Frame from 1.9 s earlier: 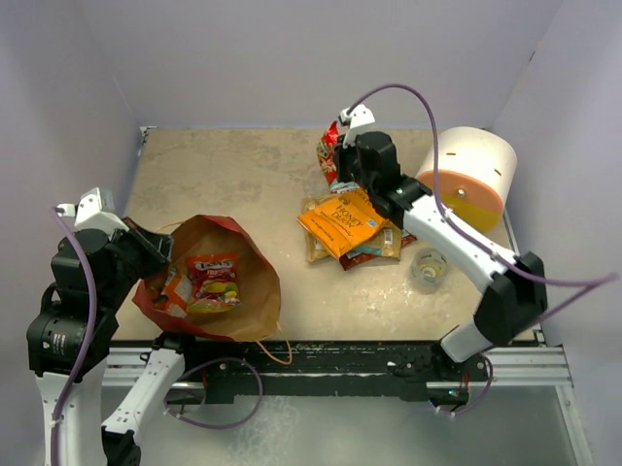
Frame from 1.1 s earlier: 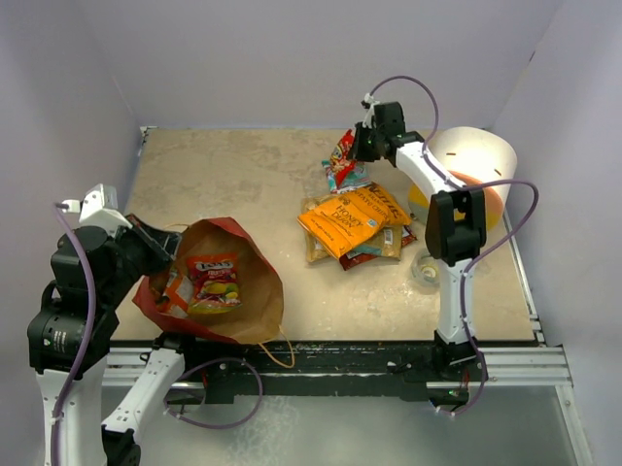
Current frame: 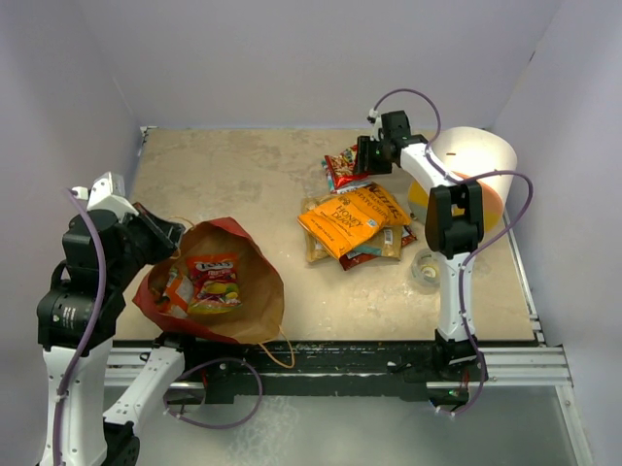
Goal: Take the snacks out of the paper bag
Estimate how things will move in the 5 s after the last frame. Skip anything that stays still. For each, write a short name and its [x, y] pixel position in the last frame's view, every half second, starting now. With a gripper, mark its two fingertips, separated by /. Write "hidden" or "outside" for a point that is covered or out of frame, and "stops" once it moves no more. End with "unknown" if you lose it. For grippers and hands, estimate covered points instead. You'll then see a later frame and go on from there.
red paper bag: [212, 282] [213, 282] [213, 282] [217, 289] [225, 289] [241, 281] [257, 272] [255, 281] [259, 289] [258, 287] [255, 281]
Fox's fruits candy packet: [213, 283] [213, 283] [213, 283] [216, 284] [225, 283] [242, 283] [259, 283] [253, 287] [257, 285] [264, 280] [263, 274]
orange and white snack packet: [172, 293] [172, 293] [172, 293] [183, 296] [192, 291] hidden hidden [223, 285] [227, 283] [224, 287] [218, 285]
robot's left gripper: [183, 225]/[183, 225] [181, 228]/[181, 228] [179, 232]/[179, 232] [216, 233]/[216, 233] [218, 205]/[218, 205] [227, 166]/[227, 166] [232, 188]/[232, 188] [242, 203]/[242, 203] [240, 220]/[240, 220] [242, 219]/[242, 219] [238, 224]/[238, 224]
robot's right gripper: [353, 173]/[368, 173] [354, 174]/[379, 173] [337, 183]/[363, 178] [274, 265]/[276, 234] [256, 292]/[255, 280] [247, 286]/[247, 275] [202, 286]/[203, 275] [215, 294]/[218, 278] [253, 308]/[259, 278] [252, 315]/[260, 281] [251, 295]/[257, 279]

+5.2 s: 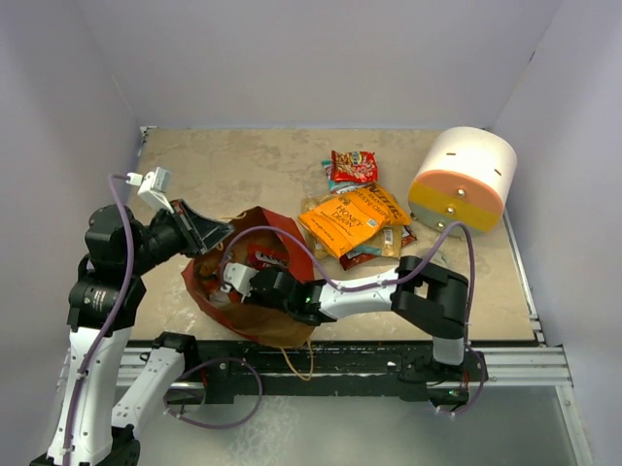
red paper bag: [254, 278] [251, 274] [243, 264] [233, 236] [252, 243] [250, 257] [247, 271] [246, 276] [250, 279] stops
Fox's fruits candy packet: [262, 271] [253, 270] [242, 258] [244, 232] [266, 219] [243, 249] [219, 279] [269, 274] [315, 199] [344, 158] [350, 156]
orange and white snack packet: [216, 284] [218, 283] [219, 277] hidden [233, 258] [221, 265] [209, 272] [220, 274] stops
robot's left gripper: [233, 226]/[233, 226] [227, 219]/[227, 219] [206, 187]/[206, 187] [199, 169]/[199, 169] [232, 184]/[232, 184] [240, 178]/[240, 178] [242, 185]/[242, 185] [227, 202]/[227, 202] [222, 210]/[222, 210] [221, 218]/[221, 218] [217, 215]/[217, 215]
robot's right gripper: [253, 286]/[254, 281] [252, 283]/[254, 278] [235, 267]/[237, 262] [238, 234]/[241, 228] [261, 224]/[263, 219] [228, 279]/[228, 274] [208, 285]/[208, 280] [272, 288]/[271, 282] [325, 176]/[329, 173] [323, 152]/[325, 151] [339, 136]/[340, 135]

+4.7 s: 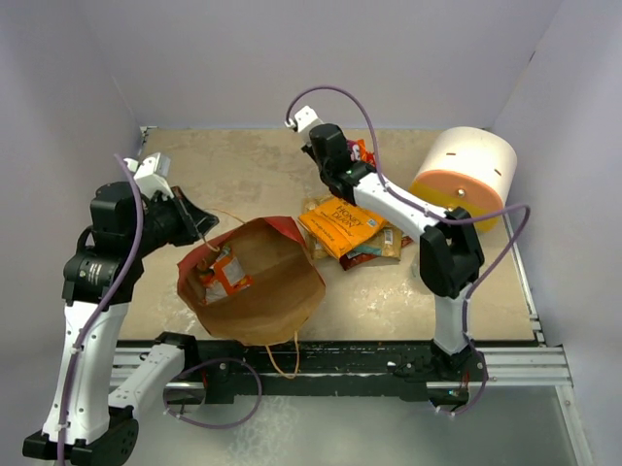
robot's right gripper: [330, 146]/[332, 145] [336, 137]/[337, 136] [333, 146]/[336, 143] [327, 161]/[347, 141] [327, 157]/[355, 137] [310, 207]/[332, 175] [266, 301]/[251, 268] [233, 288]/[218, 260] [226, 285]/[212, 258] [224, 287]/[208, 261] [231, 285]/[220, 268]

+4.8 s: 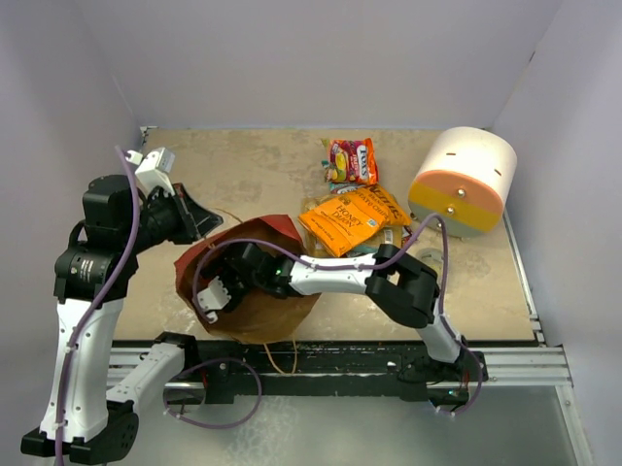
red paper bag: [248, 280] [246, 278] [244, 277] [240, 274] [234, 275] [234, 270] [236, 270] [237, 271] [237, 271] [234, 269] [229, 264]
orange and white snack packet: hidden hidden hidden [239, 270] hidden [239, 256] [232, 268] [237, 277] [255, 262] [297, 211] [337, 167]
robot's left gripper: [221, 218]/[221, 218] [216, 222]/[216, 222] [212, 223]/[212, 223] [211, 224]/[211, 224] [216, 226]/[216, 226] [217, 227]/[217, 227] [216, 224]/[216, 224] [214, 225]/[214, 225] [212, 231]/[212, 231] [214, 237]/[214, 237] [213, 231]/[213, 231]
robot's right gripper: [224, 284]/[212, 264] [249, 292]/[239, 275] [259, 300]/[250, 281] [248, 294]/[241, 270] [238, 299]/[229, 273] [234, 277]/[234, 273] [235, 277]/[235, 277] [248, 275]/[248, 275] [258, 267]/[258, 267] [304, 216]/[304, 216] [349, 136]/[349, 136]

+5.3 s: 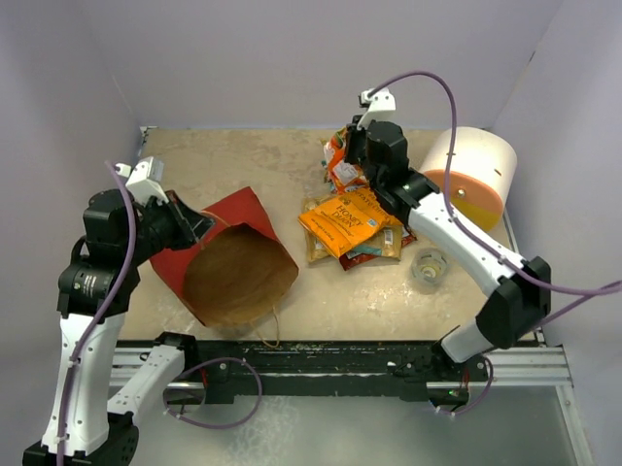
red paper bag: [226, 259] [240, 263] [253, 267] [257, 262] [254, 251] [261, 238] [266, 225] [238, 221] [214, 226] [203, 232] [202, 232]
Fox's fruits candy packet: [350, 161] [345, 163] [340, 164] stops
orange and white snack packet: [344, 162] [345, 170] [346, 178] [346, 183] stops
robot's left gripper: [215, 219]/[215, 219] [221, 212]/[221, 212] [224, 201]/[224, 201] [220, 184]/[220, 184] [222, 174]/[222, 174] [237, 155]/[237, 155] [216, 199]/[216, 199] [167, 212]/[172, 209] [139, 230]/[165, 213] [120, 231]/[158, 208] [137, 193]/[180, 202]
robot's right gripper: [347, 134]/[347, 134] [341, 140]/[341, 140] [363, 151]/[363, 151] [364, 161]/[365, 162] [360, 160]/[372, 161] [353, 138]/[385, 141] [347, 133]/[378, 132] [344, 137]/[373, 133] [356, 156]/[386, 149] [396, 181]/[431, 175] [456, 227]/[488, 214]

